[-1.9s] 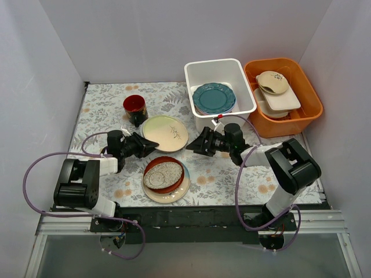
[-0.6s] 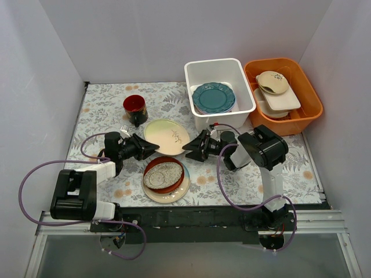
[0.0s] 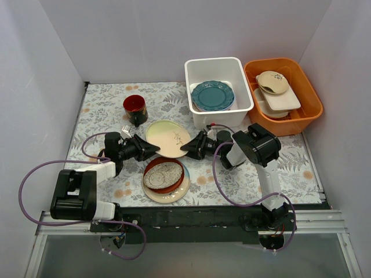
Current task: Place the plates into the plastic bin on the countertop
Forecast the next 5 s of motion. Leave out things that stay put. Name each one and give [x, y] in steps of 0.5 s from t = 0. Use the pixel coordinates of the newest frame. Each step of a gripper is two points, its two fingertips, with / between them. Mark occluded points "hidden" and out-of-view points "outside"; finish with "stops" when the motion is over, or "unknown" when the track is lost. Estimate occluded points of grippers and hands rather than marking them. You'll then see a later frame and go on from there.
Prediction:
green and cream plate: [168, 139] [168, 140] [169, 142] [171, 144] [172, 146] [173, 147] [175, 146] [176, 146] [178, 147] [179, 148] [181, 144]
robot's left gripper: [159, 150]/[160, 148] [158, 153]/[159, 151] [158, 155]/[161, 150] [156, 156]/[163, 147] [155, 158]/[163, 148] [154, 158]/[162, 147] [150, 156]/[160, 147] [147, 156]/[158, 146] [146, 149]/[157, 141] [146, 148]/[156, 140] [145, 146]/[156, 138]
robot's right gripper: [181, 147]/[183, 152] [182, 149]/[182, 150] [182, 151]/[183, 151] [184, 152]/[184, 153] [186, 153]/[186, 153] [188, 152]/[188, 153] [190, 152]/[190, 153] [192, 152]/[192, 152] [194, 153]/[194, 153] [194, 153]/[195, 153] [195, 149]/[196, 149]

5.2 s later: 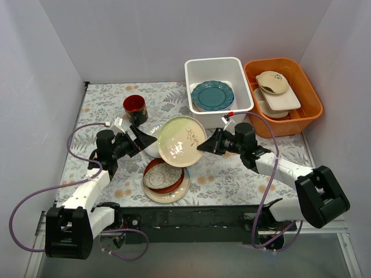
green and cream plate: [182, 141] [185, 133] [190, 118] [198, 102] [206, 89] [211, 83] [215, 80] [217, 81] [217, 83] [215, 85] [214, 87]
robot's left gripper: [145, 145]/[156, 138] [145, 148]/[156, 140] [145, 149]/[156, 142] [146, 150]/[157, 142] [146, 150]/[157, 143] [146, 151]/[157, 143] stops
robot's right gripper: [198, 147]/[199, 147] [202, 139]/[202, 139] [206, 124]/[206, 125] [215, 111]/[215, 111] [223, 96]/[223, 97] [225, 94]/[225, 94] [229, 88]/[230, 88] [230, 90]/[230, 91] [231, 91]/[232, 91] [227, 93]/[228, 94] [225, 93]/[226, 93]

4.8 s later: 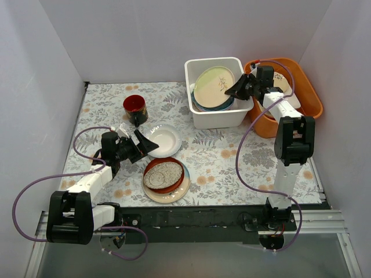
robot's left gripper: [147, 153]/[158, 145] [147, 153]/[158, 145] [147, 153]/[158, 145] [147, 153]/[158, 145] [148, 153]/[158, 146] [145, 154]/[157, 145] [144, 156]/[156, 146] [148, 155]/[156, 147] [154, 151]/[156, 149] [155, 150]/[156, 149] [152, 148]/[153, 147]
robot's right gripper: [226, 93]/[227, 93] [225, 92]/[226, 93] [225, 94]/[228, 95] [223, 101]/[230, 103] [223, 99]/[235, 102] [230, 96]/[244, 99] [228, 95]/[241, 97] [223, 104]/[235, 104] [222, 109]/[233, 109] stops

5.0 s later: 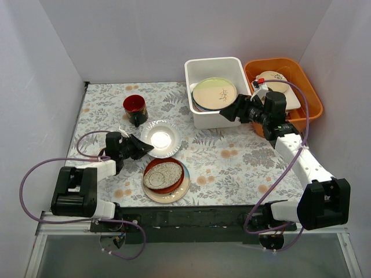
white fluted plate: [161, 139] [163, 135] [166, 133] [169, 133] [172, 135] [173, 136] [174, 136] [176, 137] [178, 137] [181, 130] [184, 120]
robot's left gripper: [152, 148]/[153, 147] [154, 144]/[154, 143] [155, 141]/[156, 140] [158, 142]/[159, 142] [161, 143]/[162, 142] [162, 144]/[163, 143] [160, 144]/[166, 139] [159, 143]/[167, 137] [148, 143]/[160, 135] [133, 144]/[147, 133] [133, 145]/[147, 134]
robot's right gripper: [221, 111]/[232, 112] [215, 115]/[226, 114] [204, 121]/[214, 120] [194, 127]/[204, 125] [187, 131]/[196, 130] [186, 132]/[186, 132] [188, 133]/[188, 133] [189, 134]/[189, 134] [191, 134]/[191, 134] [192, 131]/[192, 131] [196, 119]/[196, 119]

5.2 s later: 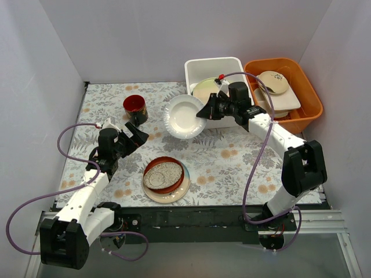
white fluted plate: [185, 117] [190, 108] [196, 98] [203, 91] [210, 86] [215, 86] [215, 88] [214, 92] [213, 95] stops
robot's left gripper: [133, 145]/[147, 134] [134, 145]/[148, 135] [135, 145]/[149, 135] [136, 147]/[150, 137] [136, 147]/[150, 137] [136, 147]/[151, 138] [137, 148]/[151, 139] [137, 148]/[152, 139] [137, 148]/[151, 139] [137, 150]/[152, 141] [140, 154]/[154, 146]
robot's right gripper: [198, 115]/[198, 115] [203, 106]/[203, 106] [209, 98]/[209, 98] [216, 94]/[216, 94] [222, 88]/[222, 88] [229, 87]/[229, 87] [228, 92]/[228, 92] [226, 96]/[227, 97] [222, 94]/[229, 98] [233, 87]/[243, 92] [233, 87]/[244, 93]

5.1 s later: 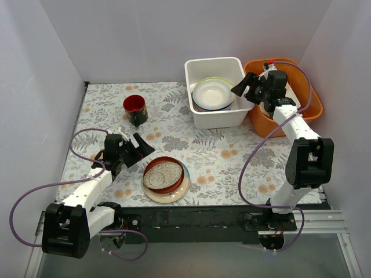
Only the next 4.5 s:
red round dish: [164, 175] [165, 176] [165, 176] [166, 176] [169, 174] [171, 172] [171, 170] [172, 167] stops
speckled oval plate: [163, 175] [164, 176] [165, 176] [166, 177] [169, 174] [172, 172] [172, 170] [172, 167] stops
robot's left gripper: [141, 158]/[154, 149] [148, 167]/[157, 161] [147, 166]/[154, 162] [150, 171]/[158, 167] [156, 172]/[157, 172] [157, 171]/[158, 171] [156, 166]/[157, 165] [157, 164]/[158, 164] [157, 169]/[159, 168] [158, 170]/[163, 168]
robot's right gripper: [232, 90]/[244, 95] [229, 99]/[240, 103] [228, 100]/[239, 104] [227, 100]/[239, 104] [227, 101]/[238, 104] [227, 104]/[238, 107] [215, 123]/[226, 125] [202, 140]/[212, 139] [183, 163]/[192, 161] [180, 164]/[189, 162]

